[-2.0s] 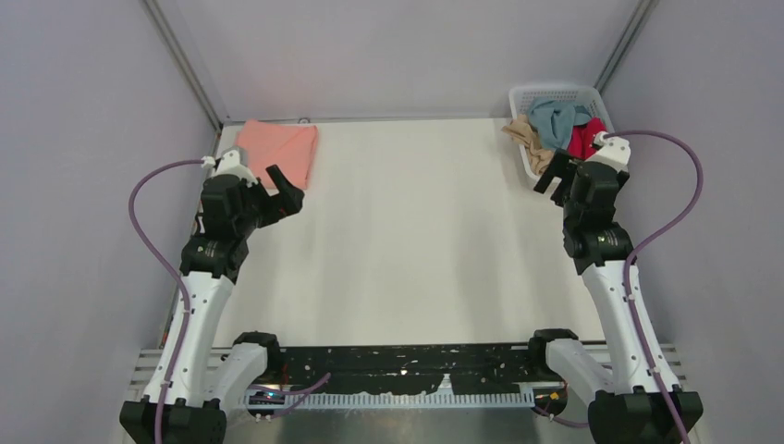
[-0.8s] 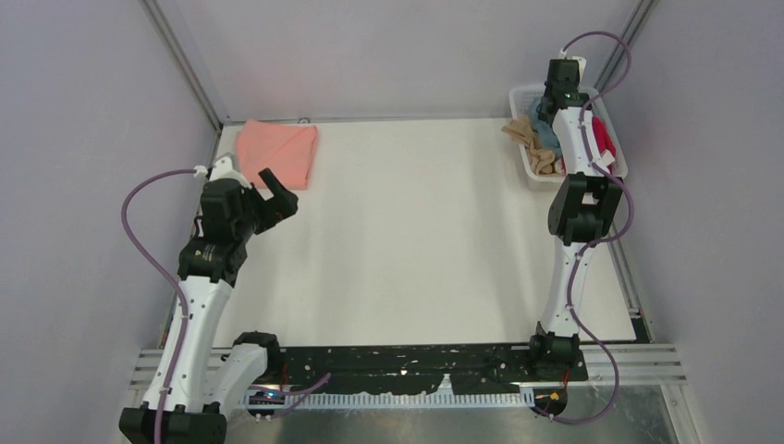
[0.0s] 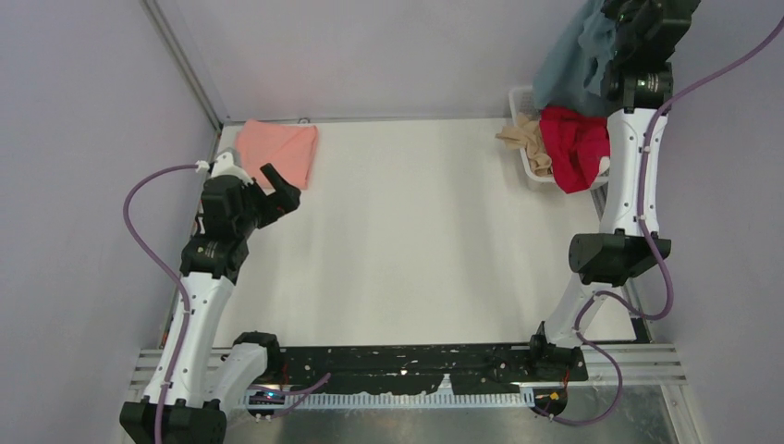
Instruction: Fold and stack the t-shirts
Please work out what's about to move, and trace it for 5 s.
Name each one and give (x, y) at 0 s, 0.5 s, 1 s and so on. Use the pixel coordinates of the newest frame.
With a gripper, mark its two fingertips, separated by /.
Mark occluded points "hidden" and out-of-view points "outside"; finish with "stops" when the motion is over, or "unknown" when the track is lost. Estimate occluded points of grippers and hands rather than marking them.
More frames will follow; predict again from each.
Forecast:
blue-grey t-shirt: (581, 59) (539, 67) (497, 140) (466, 206) (462, 206) (457, 205) (442, 217) (420, 251) stops
robot's left gripper: (265, 205)/(297, 189) (269, 204)/(301, 190) (258, 214)/(292, 199) (269, 227)/(303, 212) (301, 211)/(329, 196) (303, 216)/(331, 200) (298, 219)/(327, 203) (296, 240)/(326, 224) (297, 261)/(324, 246) (319, 245)/(320, 245) (318, 235)/(318, 234)
robot's right gripper: outside outside (450, 36)/(451, 36) (523, 164)/(553, 179) (451, 194)/(485, 193) (432, 207)/(464, 206) (403, 236)/(427, 223) (398, 270)/(422, 252) (474, 216)/(507, 224) (515, 234)/(544, 256) (518, 257)/(540, 271)

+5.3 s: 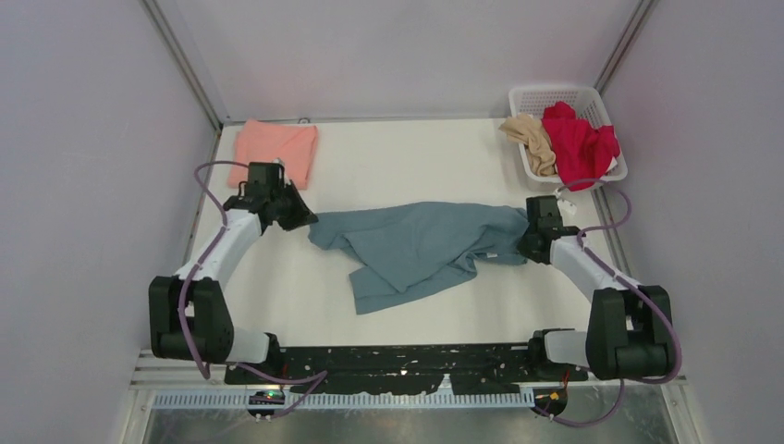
blue-grey t-shirt: (418, 249) (418, 207) (416, 169) (423, 233) (422, 246) (421, 248) (421, 248) (421, 248) (410, 234) (395, 214) (411, 237)
robot's left gripper: (314, 219)/(315, 218) (239, 104)/(240, 104) (180, 121)/(182, 121) (267, 185)/(268, 184) (292, 215)/(293, 215) (295, 212)/(295, 211) (296, 219)/(297, 219) (296, 217)/(296, 217) (293, 213)/(294, 213) (274, 165)/(275, 165) (222, 150)/(223, 150)
robot's right gripper: (527, 252)/(529, 253) (579, 122)/(580, 123) (616, 112)/(618, 112) (551, 143)/(552, 143) (506, 184)/(540, 190) (428, 270)/(455, 253) (437, 339)/(455, 323) (447, 329)/(449, 328) (458, 253)/(459, 253) (526, 127)/(527, 127) (628, 91)/(630, 91)

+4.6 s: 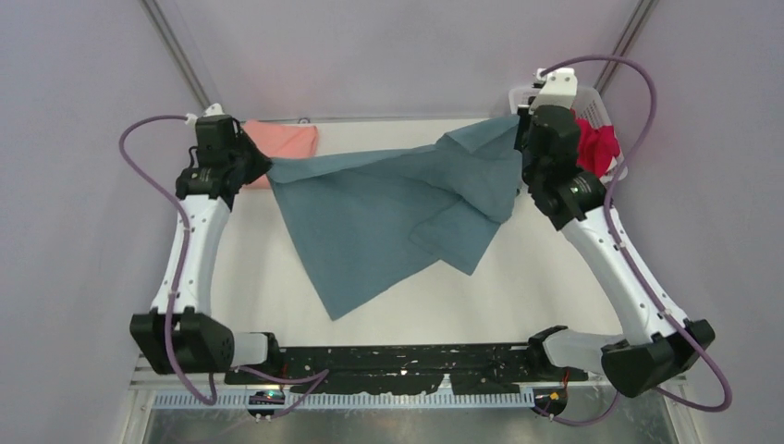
blue-grey t-shirt: (392, 210) (416, 245) (441, 280) (442, 263) (416, 267) (405, 265) stops
robot's left gripper: (268, 161)/(269, 161) (212, 151)/(213, 151) (158, 190)/(160, 190) (210, 168)/(211, 167) (274, 194)/(275, 193) (294, 176)/(297, 173) (282, 163)/(307, 141) (301, 193)/(329, 174) (312, 193)/(337, 174) (305, 169)/(328, 148) (291, 197)/(318, 176)
robot's right gripper: (535, 118)/(536, 118) (653, 90)/(655, 90) outside (697, 49)/(700, 48) (503, 119)/(504, 118) (476, 126)/(477, 126) (444, 124)/(473, 119) (433, 166)/(462, 167) (415, 162)/(440, 169) (397, 124)/(420, 132) (435, 159)/(465, 161)

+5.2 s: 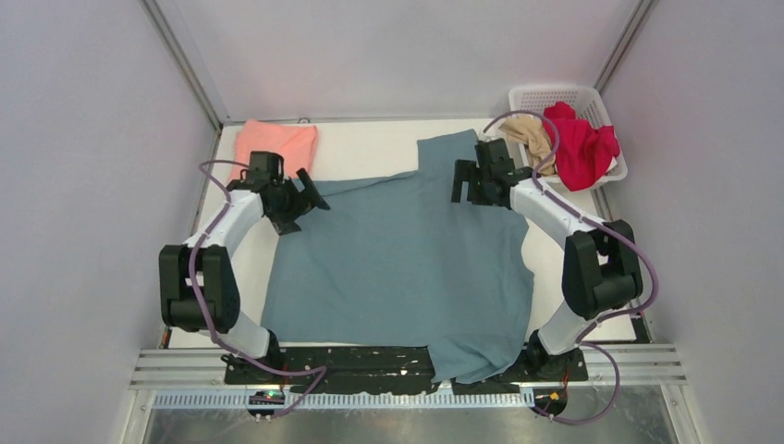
blue-grey t-shirt: (408, 261) (409, 259) (415, 240) stops
robot's left gripper: (302, 227)/(328, 207) (315, 236)/(339, 215) (312, 219)/(336, 198) (295, 215)/(322, 195) (276, 323)/(302, 296) (285, 336)/(304, 312) (300, 335)/(302, 333) (296, 314)/(297, 314) (295, 309)/(296, 309) stops
robot's right gripper: (455, 198)/(487, 201) (464, 211)/(494, 216) (460, 182)/(488, 188) (470, 180)/(501, 184) (471, 226)/(506, 227) (480, 235)/(516, 236) (479, 238)/(514, 239) (471, 286)/(507, 279) (471, 331)/(496, 325) (481, 319)/(496, 318) (500, 306)/(501, 306)

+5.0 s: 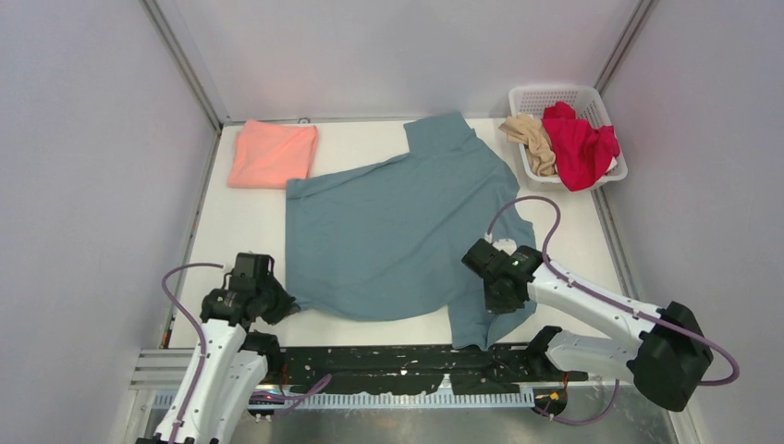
blue-grey t-shirt: (416, 237) (416, 228) (415, 216) (413, 209) (412, 205) (412, 205) (412, 209) (418, 240) (414, 260) stops
robot's left gripper: (296, 308)/(296, 307) (297, 290)/(297, 290) (282, 265)/(282, 264) (282, 251)/(282, 251) (270, 243)/(290, 224) (299, 245)/(326, 223) (314, 262)/(340, 242) (306, 290)/(333, 270) (294, 312)/(323, 291) (277, 250)/(303, 228) (278, 227)/(296, 212)
robot's right gripper: (498, 310)/(499, 310) (511, 251)/(512, 251) (523, 208)/(524, 208) (518, 180)/(518, 180) (501, 156)/(511, 157) (484, 188)/(518, 194) (464, 229)/(494, 236) (476, 275)/(508, 285) (483, 297)/(515, 309) (480, 231)/(512, 242) (473, 223)/(505, 233)

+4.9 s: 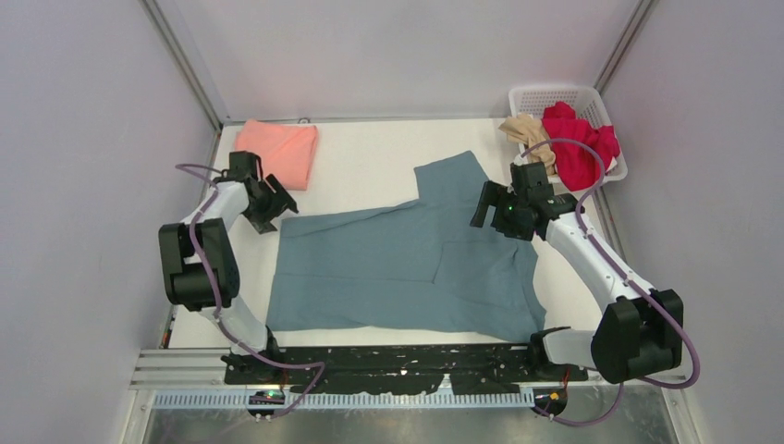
robot's left gripper: (277, 227)/(296, 211) (281, 229)/(295, 217) (292, 223)/(296, 220) (294, 219)/(294, 219) (293, 218)/(294, 217) (291, 199)/(292, 199) (293, 201)/(293, 200) (293, 202)/(294, 201) (293, 202)/(293, 201) (293, 205)/(294, 204) (292, 220)/(293, 220)
robot's right gripper: (473, 224)/(505, 233) (474, 221)/(506, 231) (478, 220)/(511, 229) (476, 204)/(508, 213) (454, 131)/(484, 137) (450, 131)/(477, 138) (450, 145)/(477, 154) (449, 152)/(472, 157) (456, 156)/(461, 157) (459, 160)/(459, 160) (484, 167)/(485, 167)

